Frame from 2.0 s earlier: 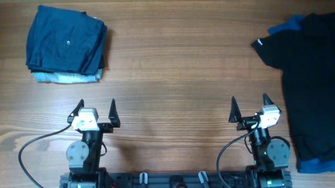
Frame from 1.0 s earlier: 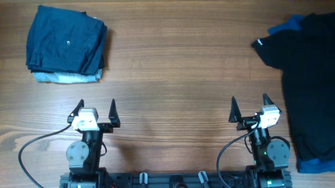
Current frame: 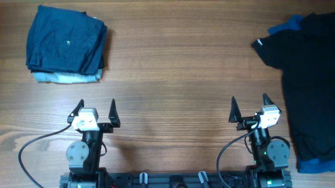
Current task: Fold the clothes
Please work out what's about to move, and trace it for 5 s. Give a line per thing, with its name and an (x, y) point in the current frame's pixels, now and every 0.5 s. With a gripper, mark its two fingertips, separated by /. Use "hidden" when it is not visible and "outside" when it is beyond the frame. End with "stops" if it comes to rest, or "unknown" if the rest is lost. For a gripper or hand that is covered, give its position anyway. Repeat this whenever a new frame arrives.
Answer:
black polo shirt: (311, 81) (311, 81) (311, 81) (311, 81) (311, 81) (311, 81) (314, 81) (317, 81) (298, 79) (274, 77) (244, 80)
blue polo shirt: (314, 90) (314, 90) (314, 90) (314, 90) (314, 90) (314, 90) (314, 90) (314, 90) (313, 90) (312, 90) (306, 89)
robot's left gripper: (84, 100)/(112, 100) (84, 99)/(112, 99) (51, 51)/(93, 57) (101, 40)/(126, 37) (105, 52)/(129, 48) (105, 53)/(129, 49) (105, 56)/(129, 51) (105, 57)/(129, 52) (105, 57)/(129, 52) (105, 57)/(129, 52) (100, 58)/(125, 54)
robot's right gripper: (234, 98)/(263, 94) (234, 98)/(263, 94) (268, 62)/(303, 65) (264, 23)/(292, 27) (251, 38)/(268, 44) (264, 26)/(281, 35) (258, 43)/(262, 46) (289, 15)/(290, 15) outside (180, 33)/(182, 33) (140, 63)/(143, 62)

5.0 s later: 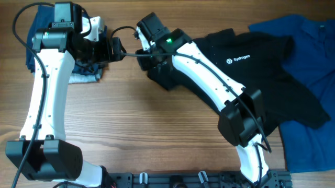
black polo shirt: (244, 80) (244, 80) (244, 80) (225, 78) (195, 75) (195, 75) (195, 75) (195, 75) (195, 75) (195, 75) (188, 73)
blue polo shirt: (306, 89) (306, 89) (306, 89) (306, 89) (306, 89) (307, 90) (311, 93) stops
robot's left gripper: (100, 58)/(125, 54) (104, 53)/(127, 49) (181, 52)/(190, 55) (175, 59)/(175, 60) (131, 62)/(132, 62) (145, 45)/(150, 45) (139, 56)/(147, 56) (147, 13)/(151, 13) (145, 37)/(145, 37) (151, 52)/(152, 52) (132, 46)/(132, 46)
robot's right gripper: (140, 63)/(143, 62) (189, 37)/(203, 37) (289, 40)/(307, 51) (288, 40)/(308, 52) (273, 57)/(286, 65) (262, 47)/(262, 47) (303, 50)/(304, 51) (302, 13)/(327, 26) (291, 28)/(315, 43) stops

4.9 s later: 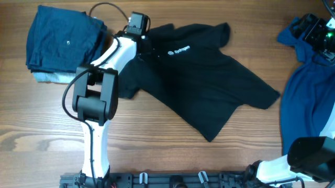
black polo shirt: (191, 74) (177, 68) (177, 68) (177, 67) (183, 64) (186, 63) (189, 65) (193, 68) (197, 71) (198, 77) (198, 81)
robot's left gripper: (143, 47)/(143, 47) (132, 9)/(135, 8) (123, 41)/(126, 40) (122, 44)/(126, 43) (122, 45)/(126, 44) (115, 45)/(122, 43) (114, 52)/(122, 50) (113, 52)/(121, 50) (118, 100)/(131, 98) (124, 123)/(126, 123) (119, 134)/(133, 129)
robot's right gripper: (291, 27)/(315, 43) (299, 12)/(323, 26) (249, 75)/(249, 75) (248, 58)/(248, 59) (252, 32)/(254, 33) (240, 65)/(241, 66) (213, 109)/(214, 109) (241, 122)/(242, 122) (243, 121)/(243, 121) (244, 122)/(244, 122) (265, 123)/(267, 125)

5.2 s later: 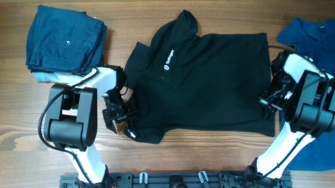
robot's left gripper: (118, 133)/(132, 128) outside (159, 26)/(170, 30) (160, 28)/(162, 29) (135, 26)/(147, 28) outside (153, 22)/(165, 22) (157, 25)/(160, 25) (150, 23)/(154, 23) (119, 36)/(137, 33) (98, 73)/(129, 66)
robot's right gripper: (267, 118)/(267, 118) (267, 51)/(288, 66) (277, 18)/(297, 33) (277, 18)/(297, 32) (277, 18)/(297, 32) (277, 18)/(297, 32) (277, 18)/(297, 32) (277, 18)/(298, 32) (277, 18)/(297, 32) (277, 18)/(298, 32) (279, 15)/(297, 32)

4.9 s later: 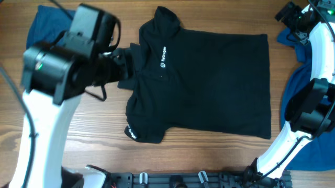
robot's left gripper: (102, 70)/(131, 65) (89, 106)/(121, 93) (114, 91)/(141, 80) (111, 91)/(138, 81) (111, 91)/(137, 81) (111, 91)/(137, 81) (113, 97)/(135, 89) (121, 129)/(143, 124) (123, 132)/(141, 129) (124, 133)/(136, 128) (131, 136)/(131, 136)
robot's right gripper: (279, 15)/(297, 32) (273, 41)/(285, 50) (281, 88)/(296, 103) (264, 120)/(272, 136) (265, 123)/(272, 139) (263, 125)/(270, 141) (266, 130)/(266, 130) (265, 129)/(266, 130) (265, 129)/(266, 130) (266, 129)/(266, 130) (265, 133)/(265, 134)

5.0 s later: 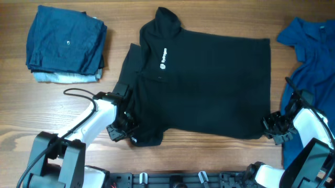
black polo shirt: (196, 83) (197, 76) (198, 68) stops
robot's left gripper: (131, 136)/(131, 136) (131, 109)/(131, 109) (135, 74)/(135, 74) (141, 66)/(141, 66) (127, 48)/(143, 44) (117, 85)/(123, 83) (115, 90)/(129, 85) (118, 88)/(118, 88) (115, 86)/(115, 86) stops
robot's right gripper: (265, 133)/(265, 134) (277, 117)/(277, 117) (271, 108)/(271, 108) (268, 92)/(269, 93) (266, 71)/(281, 81) (255, 97)/(257, 99) (254, 97)/(257, 100) (255, 97)/(259, 100) (263, 99)/(274, 108) (265, 102)/(273, 110) (264, 105)/(270, 110)

